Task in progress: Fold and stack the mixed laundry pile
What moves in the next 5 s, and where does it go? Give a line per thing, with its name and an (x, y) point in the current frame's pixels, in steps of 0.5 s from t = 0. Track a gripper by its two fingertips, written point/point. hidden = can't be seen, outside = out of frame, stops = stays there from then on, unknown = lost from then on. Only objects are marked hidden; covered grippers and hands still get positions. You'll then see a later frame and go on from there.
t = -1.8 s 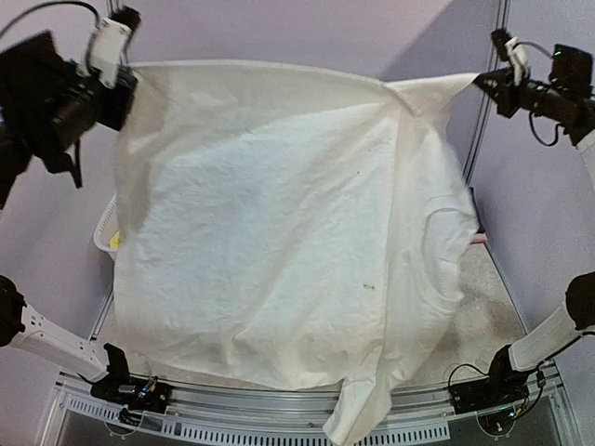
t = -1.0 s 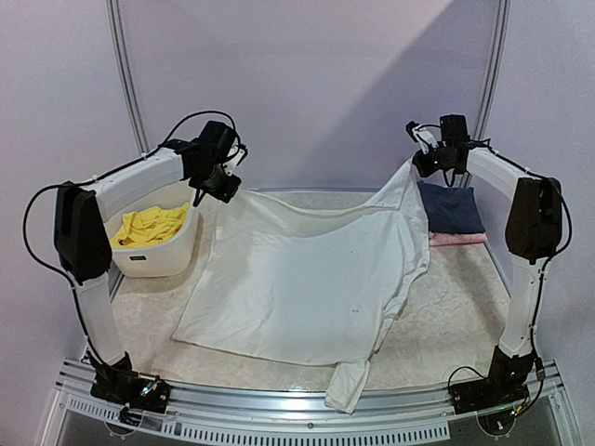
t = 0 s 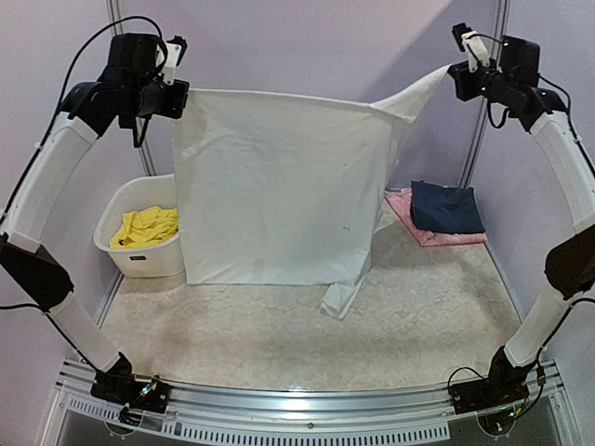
white T-shirt: (286, 185) (291, 165) (299, 221) (307, 276) (309, 307) (305, 298) (305, 292) stops
robot's left gripper: (179, 96)/(179, 96) (154, 103)/(154, 103) (94, 78)/(94, 78) (106, 76)/(106, 76) (203, 200)/(203, 200) (216, 204)/(216, 204) (221, 205)/(221, 205) (211, 201)/(211, 201) (204, 183)/(216, 189) (219, 212)/(232, 222) (210, 289)/(217, 294)
robot's right gripper: (448, 71)/(449, 71) (454, 80)/(454, 80) (534, 34)/(535, 34) (523, 22)/(523, 21) (419, 194)/(419, 194) (408, 179)/(408, 179) (401, 184)/(401, 183) (389, 184)/(390, 184) (377, 189)/(392, 182) (419, 225)/(430, 217) (419, 301)/(422, 294)

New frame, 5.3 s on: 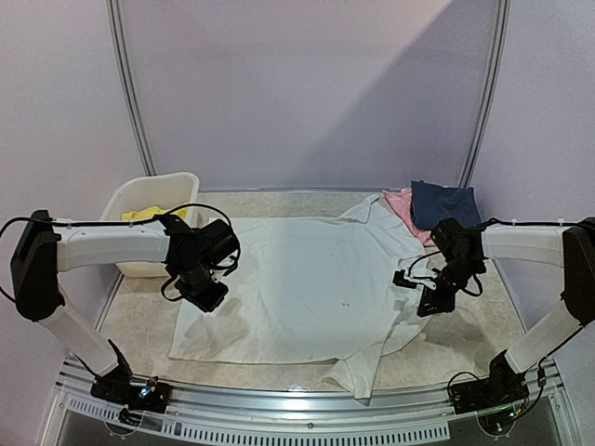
white T-shirt: (302, 290) (306, 290) (314, 290) (314, 290) (314, 290) (318, 293) (323, 296) stops
robot's left gripper: (208, 306)/(214, 309) (204, 320)/(206, 321) (205, 310)/(209, 312) (252, 312)/(256, 315) (246, 335)/(249, 338) (230, 340)/(230, 340) (226, 336)/(226, 336) (245, 266)/(252, 270) (217, 305)/(225, 309) (187, 343)/(202, 349) (191, 360)/(203, 360)
robot's right gripper: (419, 315)/(420, 310) (433, 311)/(433, 309) (455, 297)/(457, 291) (427, 334)/(425, 324) (418, 339)/(416, 330) (446, 341)/(446, 340) (473, 342)/(469, 336) (439, 284)/(435, 268) (427, 297)/(429, 286) (432, 299)/(435, 287) (432, 300)/(436, 288)

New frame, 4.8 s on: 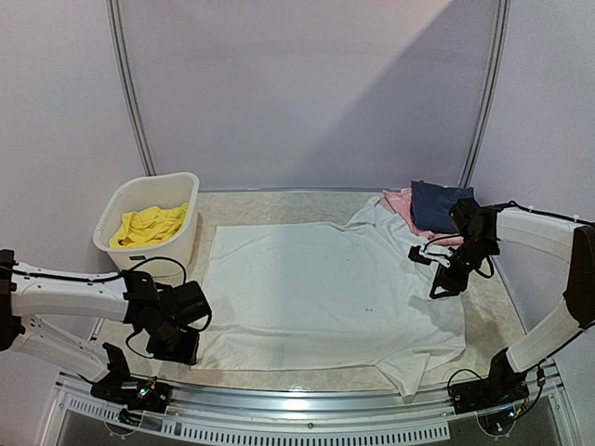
white T-shirt: (324, 296) (324, 296) (309, 302) (302, 306) (301, 307) (301, 307) (302, 307) (302, 307) (307, 309) (313, 311) (317, 313)
robot's left gripper: (179, 360)/(195, 362) (201, 360)/(201, 360) (167, 359)/(167, 359) (157, 356)/(167, 358) (192, 266)/(209, 270) (222, 252)/(237, 257) (220, 295)/(235, 302) (214, 311)/(228, 319) (215, 313)/(229, 322) (200, 341)/(209, 347) (193, 360)/(201, 364)
robot's right gripper: (432, 297)/(435, 285) (435, 307)/(438, 295) (435, 308)/(438, 296) (438, 321)/(440, 309) (422, 239)/(425, 227) (426, 289)/(431, 279) (441, 320)/(445, 309) (444, 318)/(445, 315) (464, 332)/(466, 326) (456, 292)/(462, 277) (439, 273)/(445, 260)

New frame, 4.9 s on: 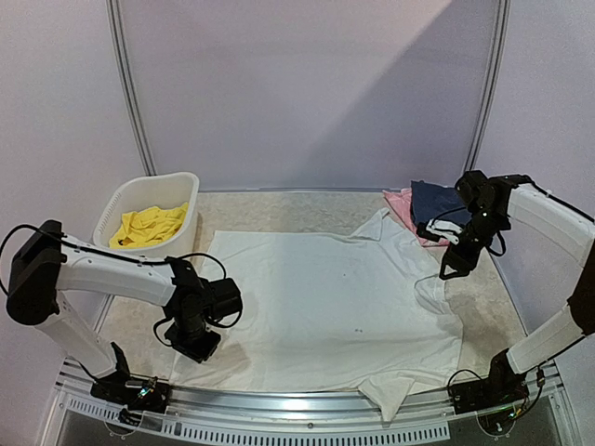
robot's left gripper: (193, 359)/(201, 363) (212, 313)/(227, 320) (275, 246)/(291, 252) (304, 238)/(319, 243) (306, 241)/(321, 245) (309, 238)/(324, 241) (307, 245)/(321, 248) (303, 248)/(317, 251) (303, 247)/(317, 250) (301, 253)/(315, 256) (299, 251)/(314, 254)
robot's right gripper: (441, 277)/(447, 264) (411, 217)/(417, 207) (388, 220)/(394, 212) (379, 230)/(387, 225) (373, 238)/(380, 235) (371, 231)/(372, 230) (374, 239)/(379, 235) (376, 238)/(381, 234) (375, 239)/(379, 235) (375, 241)/(378, 238) (376, 232)/(376, 232)

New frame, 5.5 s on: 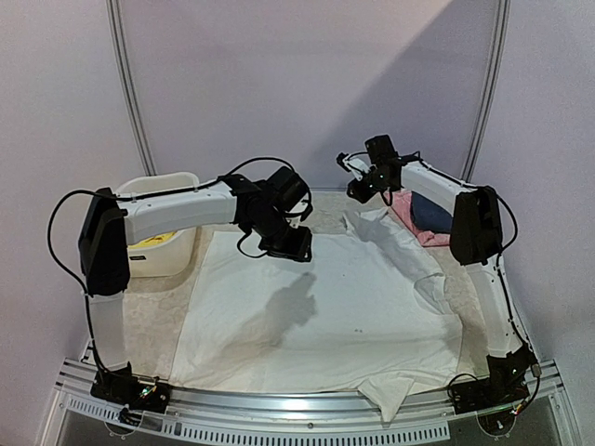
robot's left gripper: (294, 256)/(309, 259) (292, 261)/(307, 264) (291, 265)/(306, 267) (292, 265)/(307, 268) (285, 261)/(301, 263) (262, 241)/(278, 245) (248, 223)/(264, 225) (245, 230)/(261, 232) (255, 233)/(271, 235) (252, 212)/(269, 213) (224, 221)/(239, 222)
robot's right gripper: (348, 195)/(354, 189) (367, 189)/(376, 184) (377, 207)/(384, 201) (377, 212)/(385, 206) (381, 214)/(384, 211) (378, 208)/(379, 208) (380, 196)/(388, 190) (386, 211)/(393, 208) (383, 209)/(392, 207) (381, 211)/(390, 210) (386, 192)/(398, 192)

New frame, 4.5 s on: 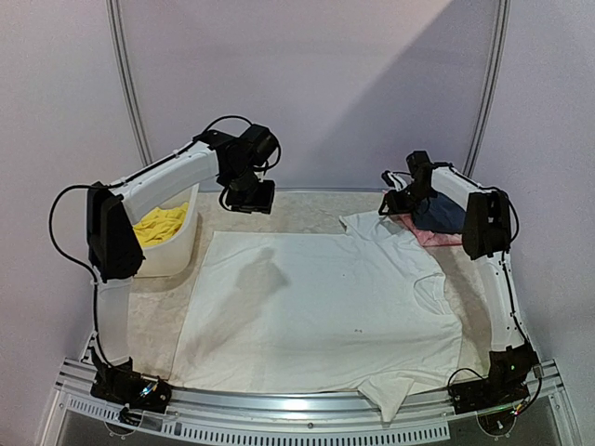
robot's left gripper: (251, 212)/(268, 213) (223, 220)/(238, 222) (211, 231)/(225, 233) (212, 234)/(224, 235) (218, 234)/(218, 234) (220, 227)/(220, 227) (225, 223)/(225, 223) (225, 223)/(225, 223) (226, 216)/(226, 216) (226, 216)/(226, 216) (224, 208)/(224, 208)
robot's right gripper: (381, 213)/(390, 212) (386, 191)/(398, 190) (385, 203)/(398, 202) (385, 205)/(399, 203) (384, 187)/(397, 184) (375, 199)/(386, 203) (380, 197)/(394, 203) (378, 205)/(390, 211) (379, 204)/(385, 208) (380, 206)/(380, 206) (388, 174)/(389, 174)

